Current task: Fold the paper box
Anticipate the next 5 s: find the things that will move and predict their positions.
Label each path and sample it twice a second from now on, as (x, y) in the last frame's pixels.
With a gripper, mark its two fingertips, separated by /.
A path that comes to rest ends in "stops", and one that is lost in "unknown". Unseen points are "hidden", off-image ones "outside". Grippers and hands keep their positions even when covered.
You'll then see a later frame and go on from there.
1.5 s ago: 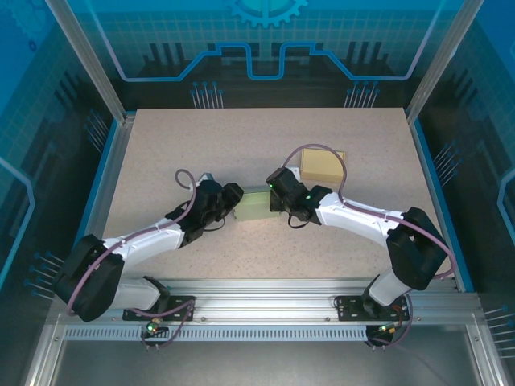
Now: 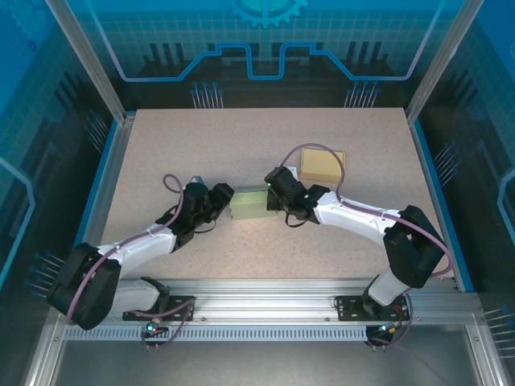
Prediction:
green paper box: (253, 204) (254, 204) (256, 203) (259, 202) (260, 202) (260, 201) (261, 200) (261, 200) (260, 198) (259, 194) (258, 175)
robot's left gripper: (223, 201)/(231, 190) (227, 201)/(232, 193) (232, 198)/(236, 191) (233, 198)/(237, 191) (234, 198)/(238, 192) (236, 197)/(239, 192) (224, 203)/(236, 194) (247, 181)/(261, 198) (254, 187)/(262, 206) (255, 192)/(258, 202) (247, 170)/(251, 180)
robot's right gripper: (276, 196)/(277, 196) (276, 196)/(277, 196) (261, 203)/(282, 200) (268, 196)/(294, 197) (272, 187)/(290, 191) (277, 191)/(286, 193) (277, 190)/(285, 192) (278, 190)/(286, 192) (277, 190)/(285, 192) (278, 190)/(286, 192) (308, 179)/(334, 187)

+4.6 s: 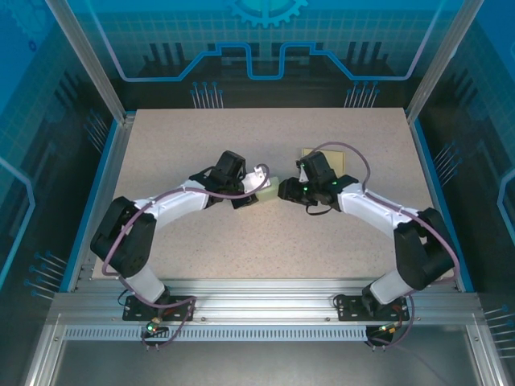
green paper box: (258, 193) (257, 168) stops
robot's left gripper: (252, 186)/(255, 196) (251, 166)/(254, 176) (256, 161)/(259, 178) (257, 166)/(264, 191) (173, 158)/(206, 164) (155, 195)/(186, 193) (165, 196)/(194, 195) (170, 180)/(199, 182) (166, 179)/(193, 180) (171, 178)/(197, 180) (171, 178)/(197, 180)
robot's right gripper: (281, 192)/(291, 195) (317, 181)/(344, 189) (330, 190)/(359, 199) (332, 191)/(362, 200) (345, 190)/(376, 198) (338, 193)/(369, 192) (338, 188)/(369, 186) (343, 190)/(374, 189) (344, 193)/(374, 192) (345, 191)/(375, 190) (341, 188)/(369, 185)

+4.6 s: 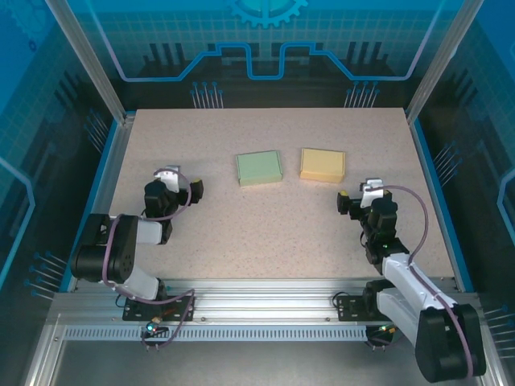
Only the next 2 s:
robot's right gripper: (345, 191)/(375, 190) (339, 189)/(366, 185) (328, 187)/(353, 180) (330, 181)/(356, 176) (331, 181)/(358, 176)

